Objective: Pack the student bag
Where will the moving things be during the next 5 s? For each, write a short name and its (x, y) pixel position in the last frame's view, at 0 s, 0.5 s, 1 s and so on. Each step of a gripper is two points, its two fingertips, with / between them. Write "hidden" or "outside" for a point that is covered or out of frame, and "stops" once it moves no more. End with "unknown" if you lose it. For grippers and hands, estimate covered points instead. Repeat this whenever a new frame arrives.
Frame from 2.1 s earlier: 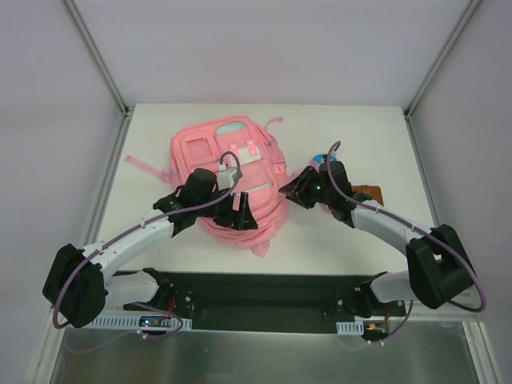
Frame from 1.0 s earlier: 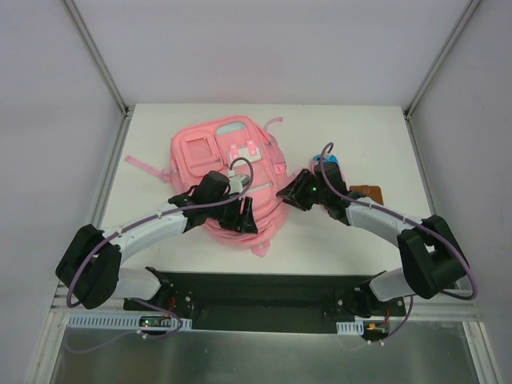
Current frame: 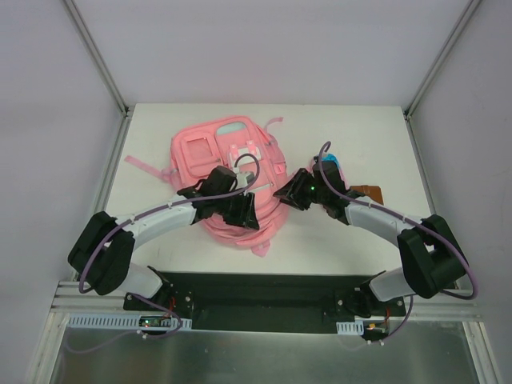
pink backpack: (230, 181) (230, 181) (229, 180) (226, 179) (222, 179) (228, 178) (239, 175) (250, 173) (251, 178) (244, 178) (237, 176)
robot's left gripper: (252, 226)/(259, 227) (253, 229)/(255, 229) (249, 224)/(250, 224) (248, 224)/(249, 225) (245, 223)/(246, 223) (230, 224)/(232, 224) (199, 209)/(200, 209) (195, 190)/(197, 191) (202, 193)/(203, 194) (223, 217)/(224, 217) (228, 215)/(229, 215)
robot's right gripper: (274, 194)/(280, 199) (274, 194)/(280, 199) (272, 196)/(278, 202) (267, 193)/(272, 198) (259, 194)/(260, 195) (269, 188)/(269, 188) (275, 185)/(275, 185) (276, 188)/(277, 188) (281, 190)/(284, 192) (265, 197)/(271, 206) (251, 200)/(258, 210)

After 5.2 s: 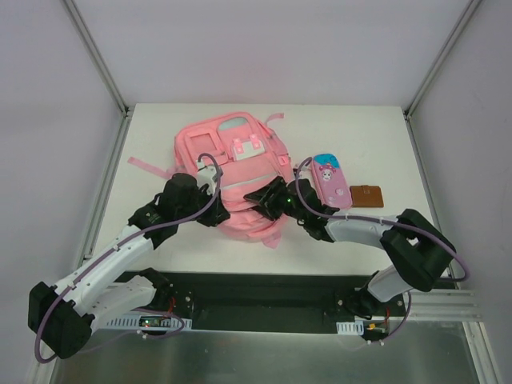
pink backpack: (234, 175) (235, 175) (238, 175) (238, 174) (239, 175) (243, 176) (246, 177) (247, 178) (244, 179) (239, 181) (237, 183)
robot's left gripper: (229, 214)/(231, 215) (218, 211)/(220, 211) (199, 200)/(223, 205) (221, 210)/(242, 220) (228, 185)/(248, 207) (239, 184)/(257, 208) (252, 191)/(253, 192) (244, 188)/(245, 189) (235, 187)/(236, 188) (231, 190)/(233, 192) (229, 193)/(231, 195)
robot's right gripper: (245, 197)/(250, 204) (249, 191)/(249, 192) (254, 191)/(255, 191) (251, 186)/(252, 187) (254, 188)/(255, 189) (253, 186)/(254, 186) (257, 183)/(258, 183) (266, 170)/(278, 176) (325, 173)/(342, 182) (332, 177)/(350, 188) (330, 177)/(348, 188)

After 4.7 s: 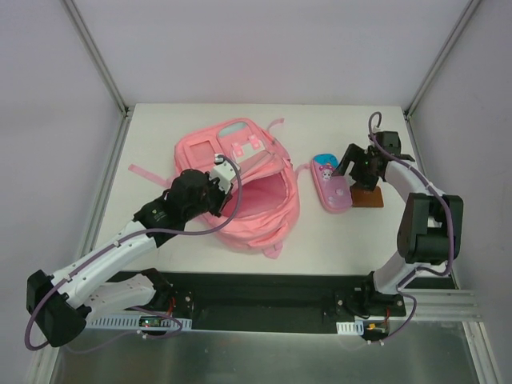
pink backpack: (238, 182) (237, 184) (237, 184) (237, 184) (233, 186) (226, 186) stops
pink and blue pencil case: (331, 183) (331, 183) (321, 182) (312, 182) (303, 183) (293, 181) (290, 183) (292, 188) (288, 194) (257, 195) (236, 186)
robot's left gripper: (229, 192)/(231, 193) (229, 194)/(230, 196) (229, 195)/(231, 196) (228, 196)/(230, 197) (228, 197)/(229, 198) (224, 198)/(226, 199) (222, 197)/(224, 199) (221, 197)/(223, 198) (218, 194)/(220, 196) (221, 197)/(223, 198) (223, 199)/(224, 200)
robot's right gripper: (334, 175)/(353, 185) (327, 178)/(345, 189) (319, 181)/(334, 187) (310, 182)/(326, 185) (303, 184)/(314, 186) (297, 184)/(304, 187) (300, 184)/(302, 185) (315, 179)/(317, 180) (299, 200)/(301, 201) (266, 196)/(268, 197) (242, 181)/(245, 184)

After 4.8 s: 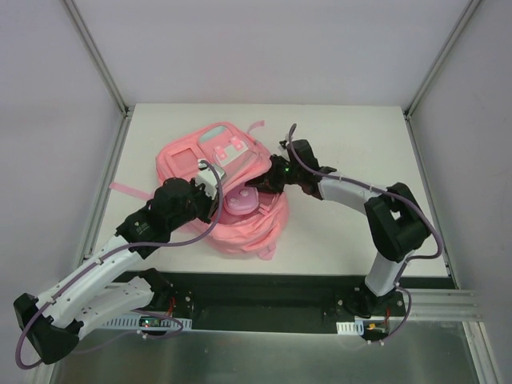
robot's left gripper: (222, 198)/(224, 199) (222, 199)/(223, 200) (214, 191)/(236, 208) (179, 207)/(206, 203) (183, 216)/(206, 206) (177, 214)/(194, 203) (181, 214)/(196, 203) (193, 204)/(194, 202) stops
robot's right gripper: (248, 185)/(249, 187) (246, 181)/(255, 189) (276, 198)/(288, 205) (257, 227)/(274, 228) (233, 219)/(261, 221) (219, 222)/(248, 220) (210, 227)/(239, 225) (200, 232)/(225, 233) (192, 244)/(215, 247) (201, 238)/(213, 242) (207, 240)/(207, 240)

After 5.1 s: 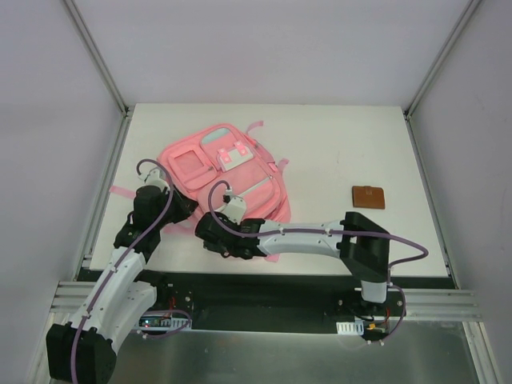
pink backpack: (226, 190) (230, 190) (232, 191) (234, 193) (235, 195) (232, 193) (227, 190) (226, 185) (225, 188) stops
robot's left gripper: (195, 203)/(197, 202) (198, 204)/(200, 203) (200, 207)/(202, 206) (197, 208)/(199, 207) (201, 200)/(203, 200) (183, 189)/(202, 183) (196, 235)/(213, 223) (209, 220)/(211, 217) (190, 210)/(191, 209) (190, 214)/(191, 213) (196, 216)/(196, 216)
robot's right gripper: (207, 240)/(208, 240) (232, 237)/(232, 237) (244, 235)/(245, 235) (268, 234)/(269, 234) (294, 215)/(294, 215) (282, 224)/(283, 223) (279, 217)/(280, 217) (271, 219)/(272, 219) (275, 212)/(276, 212) (276, 201)/(277, 201) (272, 178)/(272, 177)

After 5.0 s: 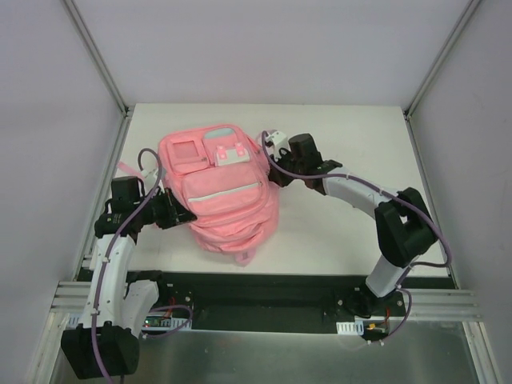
pink backpack: (221, 186) (226, 186) (231, 185) (237, 185) (237, 183) (249, 192) (257, 200) stops
robot's left gripper: (195, 216)/(196, 216) (197, 212)/(198, 211) (202, 204)/(202, 204) (201, 203)/(201, 203) (212, 205)/(212, 205) (212, 211)/(212, 211) (205, 209)/(219, 210) (194, 188)/(214, 191) (212, 192)/(230, 191) (216, 200)/(233, 197) (218, 202)/(234, 199)
robot's right gripper: (270, 176)/(271, 176) (283, 186)/(283, 186) (296, 185)/(296, 184) (288, 176)/(288, 175) (283, 154)/(283, 154) (302, 176)/(303, 176) (313, 176)/(322, 174) (316, 168)/(327, 172) (294, 195)/(302, 202) (300, 196)/(305, 200) (296, 202)/(299, 205)

